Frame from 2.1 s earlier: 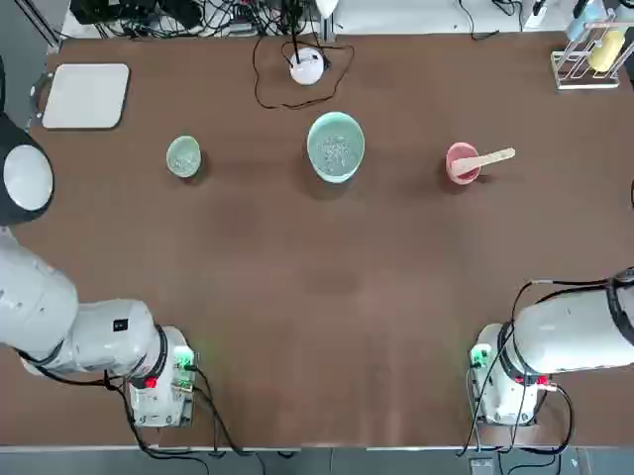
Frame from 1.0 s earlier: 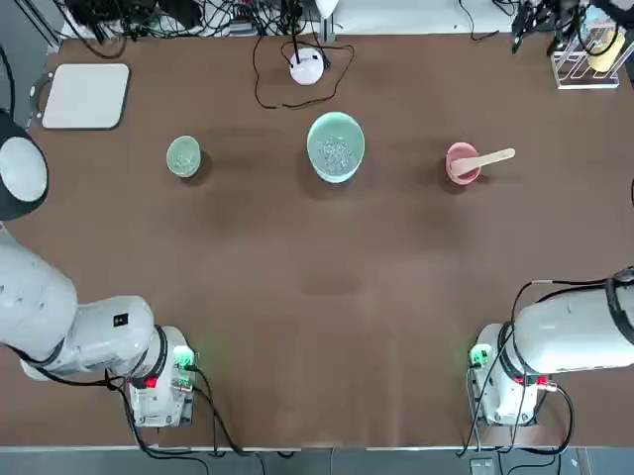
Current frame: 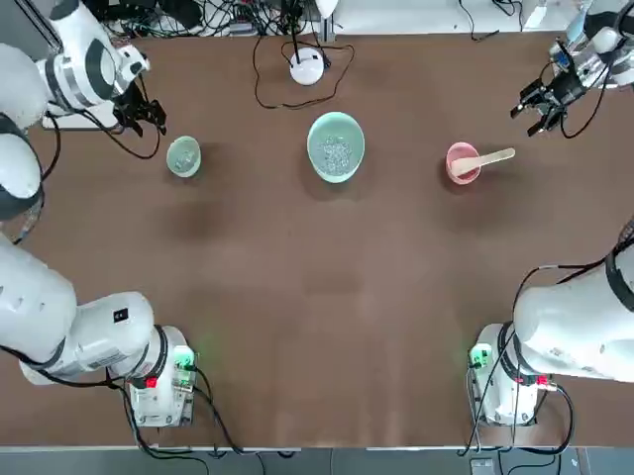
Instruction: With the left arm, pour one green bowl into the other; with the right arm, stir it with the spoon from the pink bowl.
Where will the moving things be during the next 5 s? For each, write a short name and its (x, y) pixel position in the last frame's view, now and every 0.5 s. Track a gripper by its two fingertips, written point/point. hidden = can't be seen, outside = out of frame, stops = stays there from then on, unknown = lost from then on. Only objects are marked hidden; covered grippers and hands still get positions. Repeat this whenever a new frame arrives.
small green bowl: (183, 156) (183, 156) (183, 156) (183, 156) (184, 146) (187, 108) (204, 78) (228, 74) (253, 88) (272, 107) (283, 92)
left gripper: (164, 132)/(141, 135) (175, 144)/(153, 147) (178, 152)/(161, 156) (178, 157)/(167, 160) (176, 148)/(171, 151) (176, 111)/(171, 114) (191, 82)/(186, 85) (214, 78)/(209, 81) (239, 92)/(234, 94) (262, 111)/(257, 112) (276, 105)/(272, 105)
right gripper: (512, 116)/(530, 135) (518, 123)/(534, 144) (505, 139)/(518, 158) (501, 145)/(512, 163) (498, 150)/(507, 163) (500, 153)/(506, 164) (502, 154)/(504, 164) (500, 151)/(502, 162) (499, 149)/(501, 159) stops

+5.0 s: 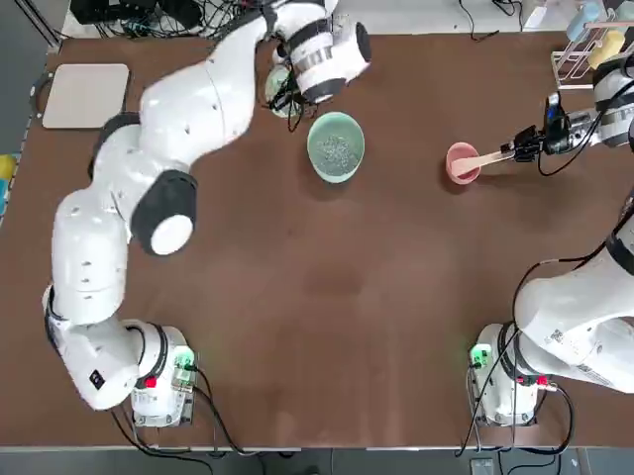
small green bowl: (283, 92) (295, 86) (306, 87) (316, 90) (317, 91) (313, 94) (309, 99) (301, 91) (283, 87) (242, 85) (200, 84)
wooden spoon: (481, 161) (481, 161) (481, 161) (481, 161) (482, 160) (483, 154) (487, 140) (484, 115) (465, 91) (416, 74) (370, 85)
left gripper: (276, 105)/(272, 105) (290, 106)/(286, 106) (302, 108)/(297, 108) (312, 111)/(307, 110) (312, 112)/(307, 110) (308, 115)/(303, 113) (304, 121)/(299, 118) (296, 116)/(291, 115) (277, 108)/(272, 108) (233, 95)/(228, 97) (187, 90)/(182, 93)
right gripper: (500, 149)/(502, 156) (501, 149)/(503, 156) (501, 150)/(503, 156) (501, 150)/(503, 156) (502, 150)/(504, 155) (506, 144)/(508, 149) (511, 129)/(513, 135) (507, 101)/(510, 106) (486, 71)/(490, 76) (431, 50)/(435, 53) (377, 60)/(382, 62)

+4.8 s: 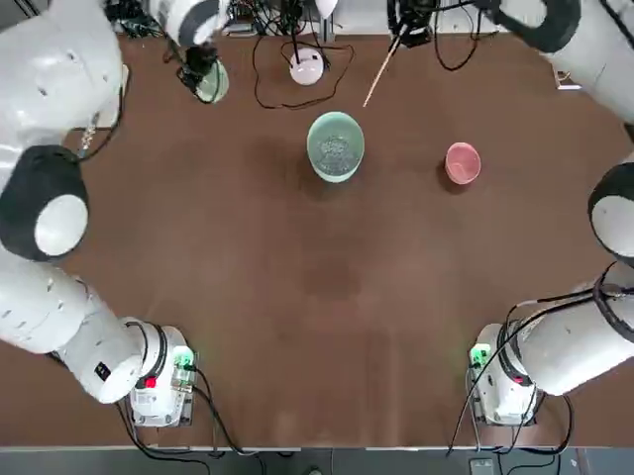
small green bowl: (210, 81) (188, 93) (184, 125) (188, 140) (187, 144) (187, 148) stops
wooden spoon: (381, 72) (355, 103) (343, 128) (341, 135) (343, 131) (345, 127) (343, 128) (337, 129) (340, 125) (346, 123) (350, 115)
left gripper: (198, 88)/(193, 90) (174, 99)/(169, 102) (172, 129)/(167, 132) (176, 135)/(168, 139) (168, 110)/(152, 116) (159, 85)/(136, 94) (146, 54)/(117, 64) (133, 32)/(103, 40) outside outside outside
right gripper: (391, 46)/(396, 47) (360, 81)/(365, 83) (345, 110)/(349, 111) (340, 121)/(345, 122) (343, 117)/(348, 118) (345, 112)/(350, 113) (342, 114)/(347, 115) (336, 116)/(341, 117) (339, 110)/(344, 111) (346, 108)/(350, 109) (350, 95)/(355, 96)

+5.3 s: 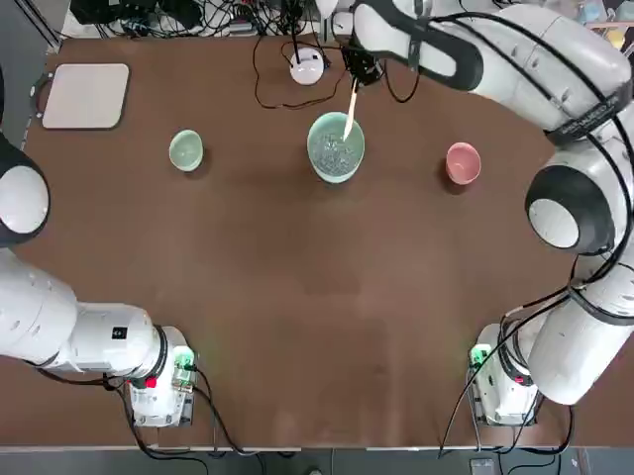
wooden spoon: (352, 110) (386, 104) (421, 98) (451, 100) (475, 111) (494, 122) (493, 134) (489, 140) (487, 143) (485, 147) (484, 149)
right gripper: (353, 88)/(358, 89) (391, 80)/(396, 82) (430, 72)/(435, 75) (463, 73)/(468, 76) (490, 87)/(494, 90) (512, 101)/(516, 105) (514, 117)/(517, 122) (511, 125)/(514, 131) (509, 131)/(512, 137) (508, 135)/(510, 141) (506, 137)/(508, 143)

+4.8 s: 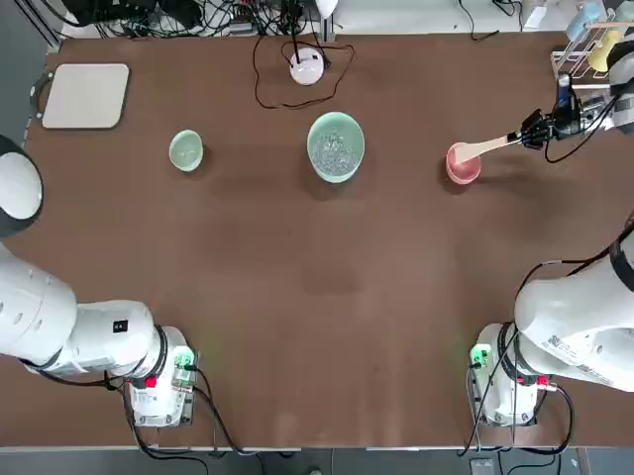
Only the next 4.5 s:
wooden spoon: (484, 147) (482, 150) (482, 154) (482, 159) stops
right gripper: (507, 136)/(509, 142) (504, 140)/(506, 145) (503, 143)/(505, 149) (503, 142)/(510, 155) (504, 140)/(514, 157) (507, 135)/(516, 156) (518, 127)/(527, 144) (524, 84)/(545, 95) (522, 44)/(551, 50) (518, 14)/(553, 18)

